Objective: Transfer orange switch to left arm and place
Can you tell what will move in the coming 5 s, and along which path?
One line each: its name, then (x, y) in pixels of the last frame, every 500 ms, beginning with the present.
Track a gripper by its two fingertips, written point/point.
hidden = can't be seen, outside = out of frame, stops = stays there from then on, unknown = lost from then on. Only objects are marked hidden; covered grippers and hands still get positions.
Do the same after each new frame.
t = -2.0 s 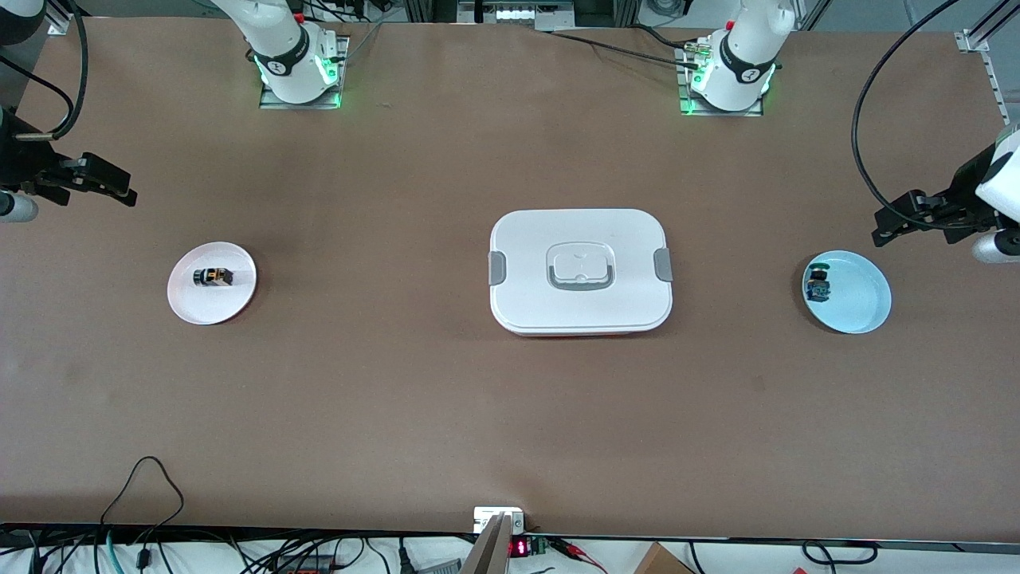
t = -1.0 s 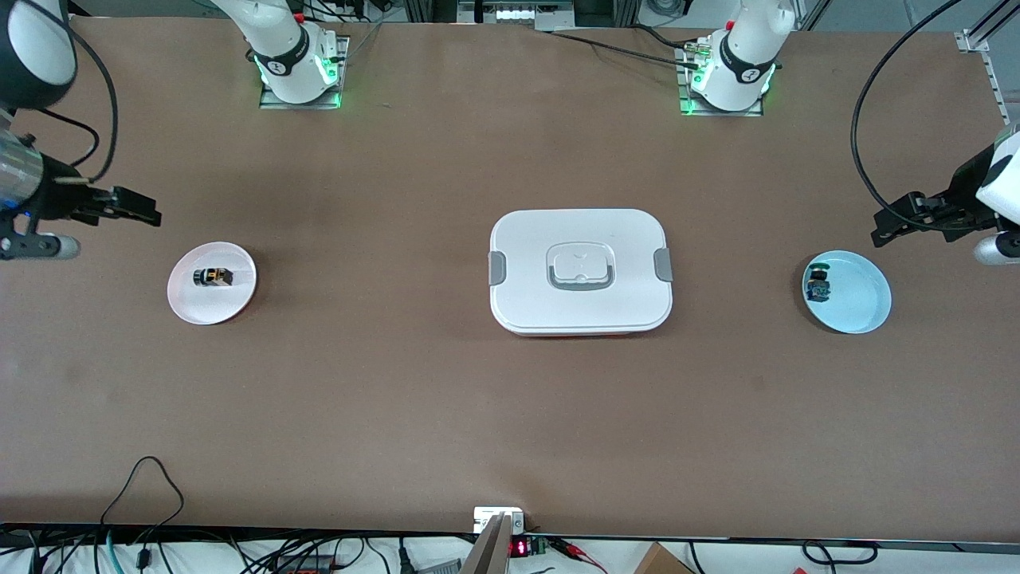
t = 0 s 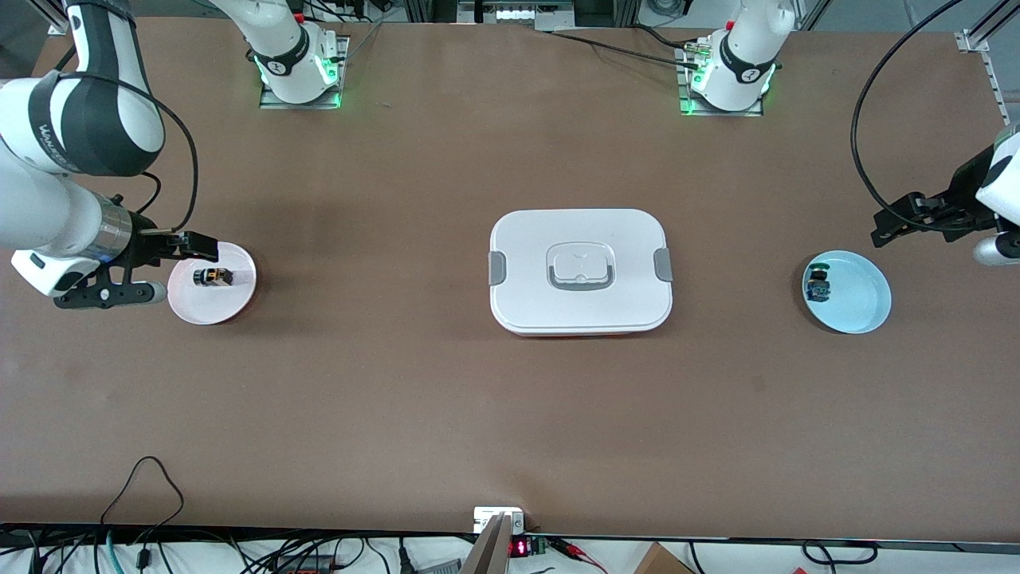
robot's left gripper: (876, 241)/(941, 237) (878, 241)/(943, 236) (879, 241)/(944, 236) (880, 240)/(945, 235) (880, 240)/(945, 235) (880, 240)/(945, 235) (874, 236)/(938, 232) (858, 228)/(922, 225) (864, 223)/(931, 222) (830, 194)/(878, 200) (823, 183)/(820, 198)
robot's right gripper: (153, 257)/(207, 253) (170, 281)/(221, 278) (171, 281)/(216, 281) (170, 278)/(216, 276) (173, 277)/(217, 275) (176, 274)/(219, 271) (183, 277)/(224, 273) (188, 276)/(229, 272) (196, 276)/(226, 273) (189, 274)/(221, 270) (180, 274)/(214, 267)

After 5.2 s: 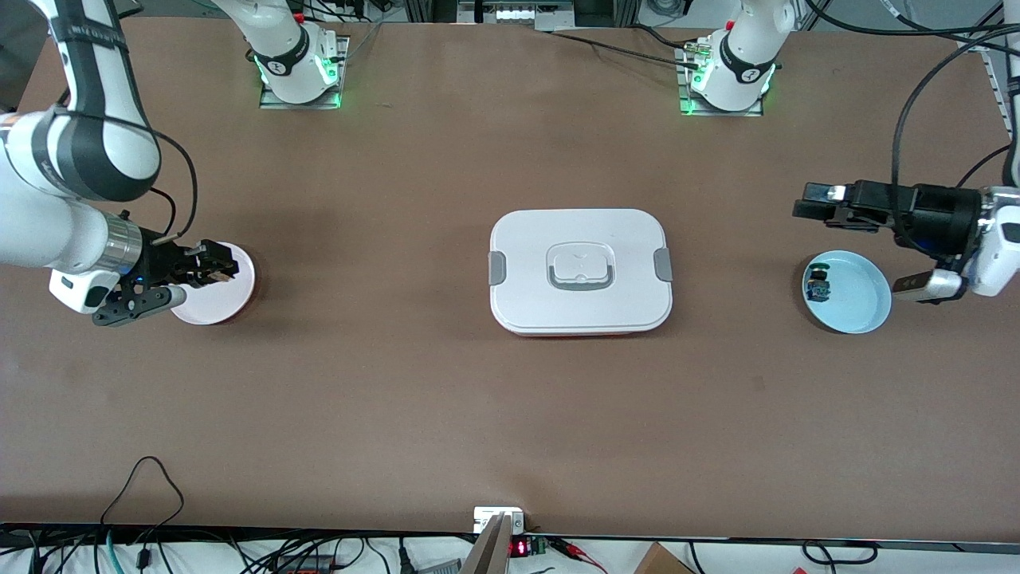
orange and black switch: (218, 263) (271, 236) (336, 211) (401, 200) (434, 204) (462, 204) (477, 195) (482, 192) (486, 189) (490, 185) (529, 189)
robot's left gripper: (804, 190)/(794, 206) (761, 193)/(747, 218) (718, 173)/(694, 212) (637, 173)/(616, 212) (537, 172)/(530, 200) (519, 143)/(514, 169) (496, 161)/(499, 181) (487, 165)/(499, 172) (481, 177)/(491, 177) (480, 182)/(486, 182) (487, 187)/(492, 186)
robot's right gripper: (195, 276)/(228, 265) (250, 264)/(284, 238) (336, 230)/(353, 185) (411, 224)/(414, 173) (467, 222)/(471, 167) (473, 232)/(477, 179) (494, 218)/(496, 163) (503, 211)/(504, 157) (507, 208)/(508, 154) stops

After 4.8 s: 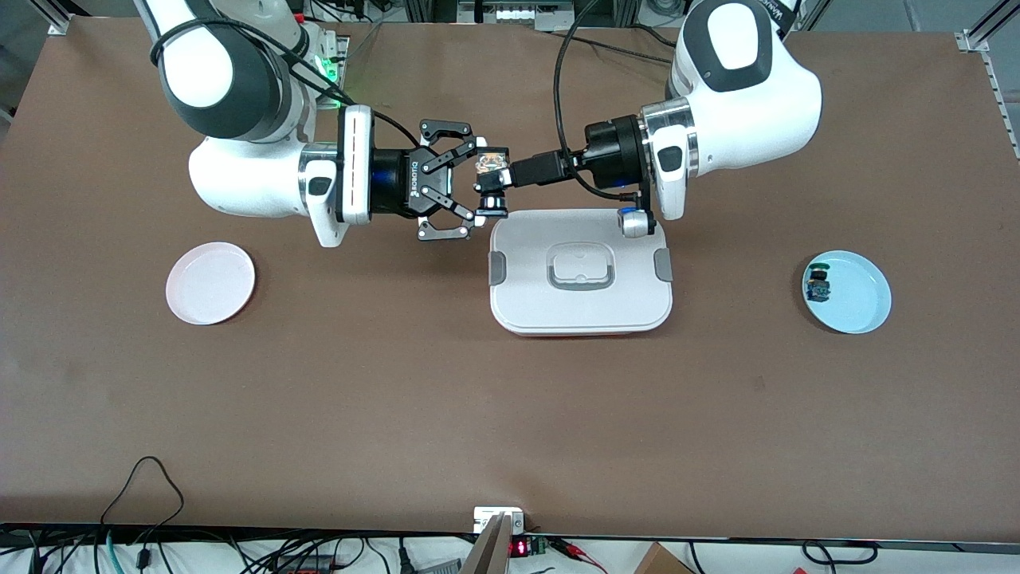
orange and black switch: (492, 183) (605, 200) (717, 216) (823, 231) (876, 259) (879, 275) (865, 283) stops
robot's left gripper: (481, 182)/(487, 182) (519, 201)/(523, 200) (693, 226)/(701, 226) (825, 229)/(844, 226) (877, 257)/(896, 255) (875, 274)/(894, 274) (858, 282)/(876, 282) (846, 290)/(880, 290) (866, 303)/(923, 302) (880, 295)/(946, 293) (830, 262)/(898, 264)
robot's right gripper: (508, 207)/(509, 152) (502, 216)/(504, 144) (492, 219)/(496, 148) (419, 232)/(422, 160) (338, 240)/(341, 176) (305, 229)/(326, 191) (236, 226)/(282, 214) (157, 204)/(216, 203) (91, 204)/(156, 206) (98, 214)/(158, 217) (102, 211)/(162, 212)

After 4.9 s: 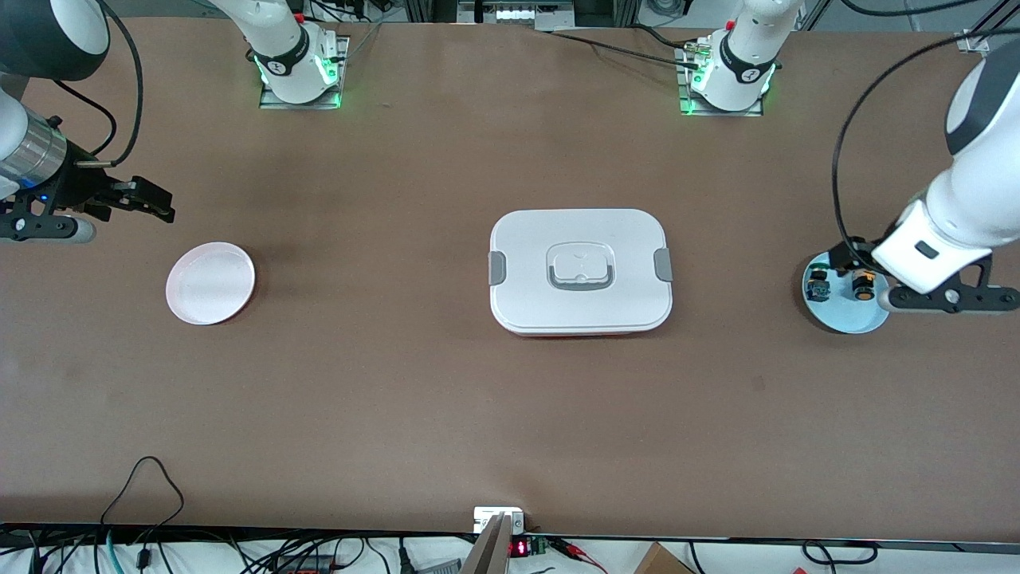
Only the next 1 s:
robot's left gripper: (841, 271)/(909, 272) (891, 238)/(955, 244) (875, 228)/(937, 232)

